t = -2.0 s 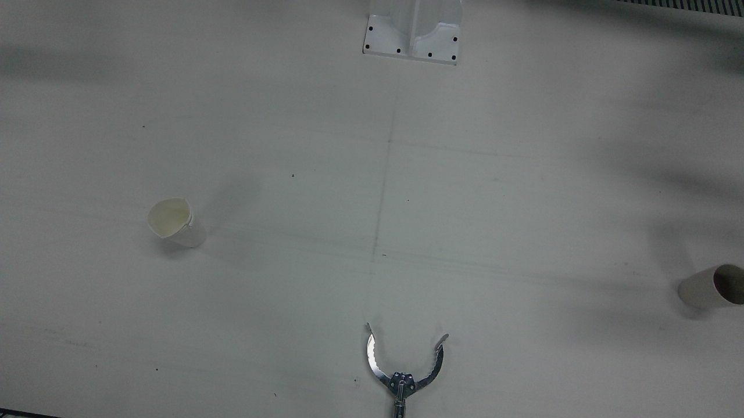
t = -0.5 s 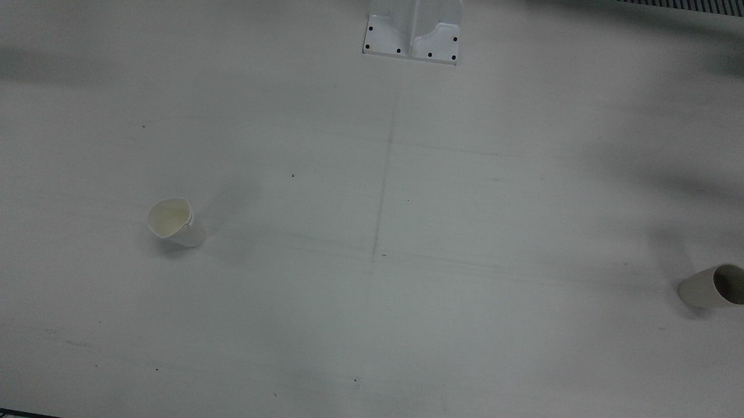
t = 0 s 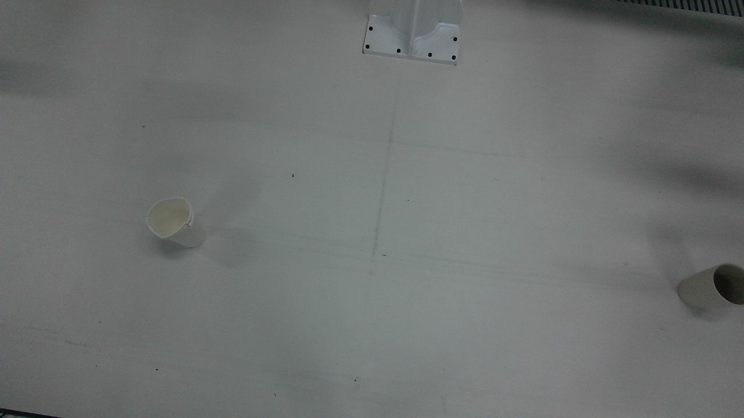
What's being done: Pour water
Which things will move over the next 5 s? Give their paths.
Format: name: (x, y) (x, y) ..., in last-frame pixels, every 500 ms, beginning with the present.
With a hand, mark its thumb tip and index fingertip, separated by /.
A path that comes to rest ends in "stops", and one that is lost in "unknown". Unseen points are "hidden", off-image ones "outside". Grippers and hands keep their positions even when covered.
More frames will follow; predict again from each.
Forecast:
right robot hand: outside outside outside outside (731, 210)/(743, 304) (726, 218)/(743, 312) (717, 232)/(743, 325) (708, 246)/(743, 338) (704, 248)/(743, 341) (700, 250)/(742, 344) (692, 257)/(738, 351)

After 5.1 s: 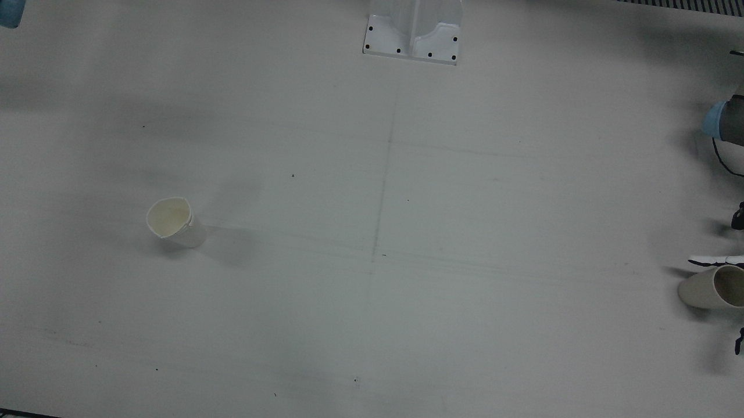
tall beige cup: (715, 288) (714, 287) (713, 285) (714, 285) (717, 287) (722, 287) (728, 283) (734, 277) (737, 271) (740, 264) (740, 263)
right robot hand: (689, 259)/(737, 353) (687, 258)/(735, 349) (684, 257)/(733, 345) (685, 259)/(728, 338) (694, 266)/(717, 322) (704, 272)/(708, 307) (720, 265)/(722, 301) (730, 261)/(730, 297) outside outside outside

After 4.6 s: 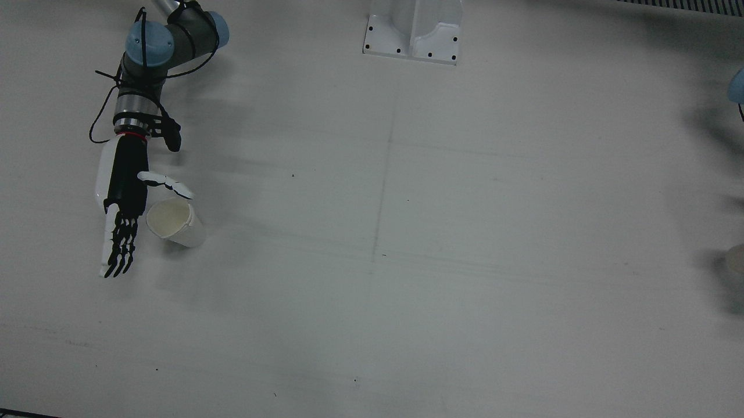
white paper cup: (176, 223) (176, 223) (176, 223) (176, 223) (176, 223) (176, 222) (177, 221) (178, 219) (177, 216) (170, 215) (162, 214)
left robot hand: (192, 196)/(103, 274) (196, 195)/(109, 273) (201, 195)/(114, 272) (205, 194)/(119, 272) (204, 196)/(121, 273) (208, 200)/(132, 276) (210, 203)/(156, 270) (209, 204)/(180, 260) (209, 204)/(179, 260) (205, 201)/(171, 261) (200, 198)/(163, 261)

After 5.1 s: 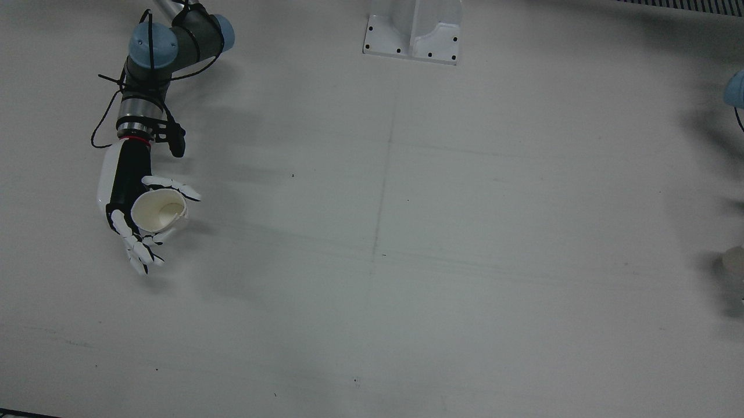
white paper cup: (160, 214) (129, 207) (109, 201) (116, 197) (142, 186) (206, 159) (269, 132) (294, 125) (297, 127) (280, 130) (182, 137)
tall beige cup: (739, 265) (679, 264) (607, 256) (506, 229) (435, 208) (423, 196) (410, 185) (398, 173) (385, 161) (413, 166) (598, 242)
left robot hand: (199, 197)/(160, 261) (178, 195)/(121, 257) (166, 192)/(95, 253) (179, 191)/(102, 247) (203, 182)/(134, 234) (248, 158)/(216, 206) (294, 134)/(298, 178) (312, 127)/(330, 170) (315, 129)/(336, 172) (302, 133)/(310, 175) (229, 139)/(162, 179)
right robot hand: outside outside (588, 232)/(578, 304) (494, 204)/(466, 271) (427, 181)/(387, 244) (415, 170)/(373, 232) (403, 158)/(358, 219) (394, 147)/(344, 206) (387, 135)/(331, 193) (419, 141)/(363, 200) (602, 218)/(575, 284)

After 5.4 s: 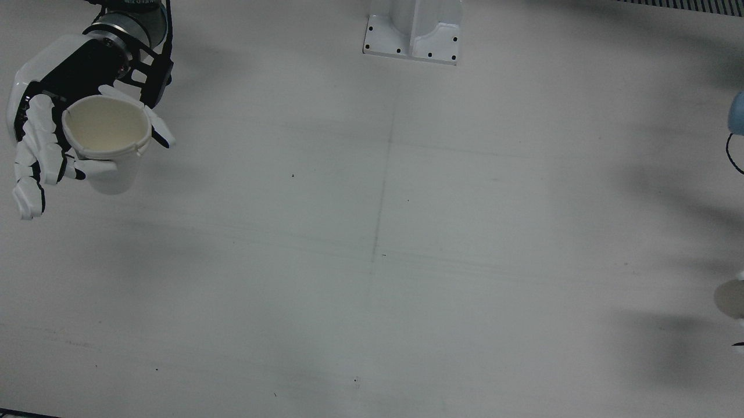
white paper cup: (108, 142) (48, 217) (8, 271) (14, 272) stops
left robot hand: (173, 144)/(51, 182) (126, 166)/(23, 224) (93, 182)/(3, 254) (96, 183)/(5, 255) (100, 184)/(5, 258) (104, 186)/(5, 262) (111, 184)/(9, 261) (118, 182)/(14, 260) (120, 180)/(14, 258) (116, 178)/(8, 257) (112, 176)/(3, 256)

